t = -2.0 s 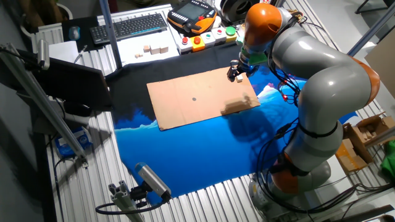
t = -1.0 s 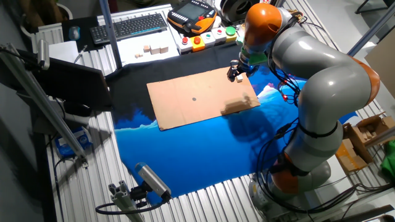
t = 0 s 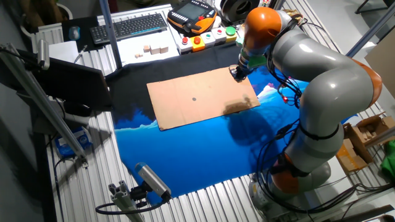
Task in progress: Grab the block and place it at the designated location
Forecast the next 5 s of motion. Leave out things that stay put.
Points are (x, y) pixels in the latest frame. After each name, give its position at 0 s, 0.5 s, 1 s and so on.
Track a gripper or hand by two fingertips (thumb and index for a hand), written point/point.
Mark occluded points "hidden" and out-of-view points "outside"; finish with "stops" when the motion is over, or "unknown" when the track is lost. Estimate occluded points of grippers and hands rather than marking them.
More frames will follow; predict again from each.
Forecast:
gripper: (236, 80)/(240, 79) (237, 79)/(237, 79) (235, 79)/(235, 79) (236, 79)/(236, 79) (239, 79)/(239, 79) (243, 80)/(243, 80) (243, 80)/(243, 80) (243, 80)/(243, 80) (244, 79)/(244, 79) (241, 78)/(246, 77) (237, 78)/(247, 76)

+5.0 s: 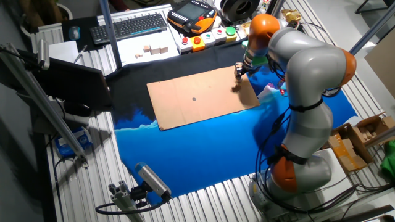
small wooden block: (239, 78) (239, 78) (239, 78) (239, 78) (239, 79) (239, 78) (235, 81) (232, 83) stops
gripper: (237, 78)/(247, 76) (236, 79)/(245, 77) (235, 79)/(244, 76) (234, 79)/(243, 77) (234, 80)/(241, 78) (236, 79)/(240, 77) (233, 81)/(238, 79) (230, 83)/(235, 82) stops

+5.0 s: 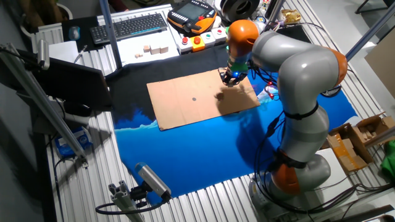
small wooden block: (230, 83) (227, 83) (218, 86) (208, 90) (204, 92) (204, 91) (203, 92) (201, 92) (199, 94) (196, 96) (194, 97)
gripper: (227, 84)/(232, 84) (221, 84)/(226, 84) (213, 86)/(218, 86) (204, 90)/(210, 90) (200, 92)/(205, 93) (200, 92)/(205, 92) (200, 91)/(205, 92) (198, 92)/(203, 94) (194, 94)/(199, 96) (193, 95)/(198, 96) (191, 96)/(196, 98)

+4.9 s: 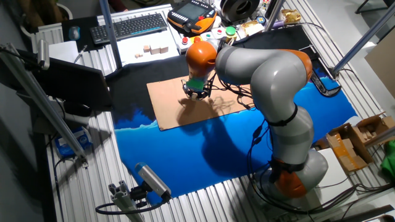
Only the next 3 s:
human hand: outside outside outside outside outside (141, 5)/(140, 8) (148, 9)/(148, 14)
gripper: (191, 96)/(196, 98) (191, 96)/(196, 98) (190, 96)/(198, 98) (191, 94)/(200, 96) (197, 92)/(202, 93) (205, 90)/(205, 90) (209, 89)/(209, 89)

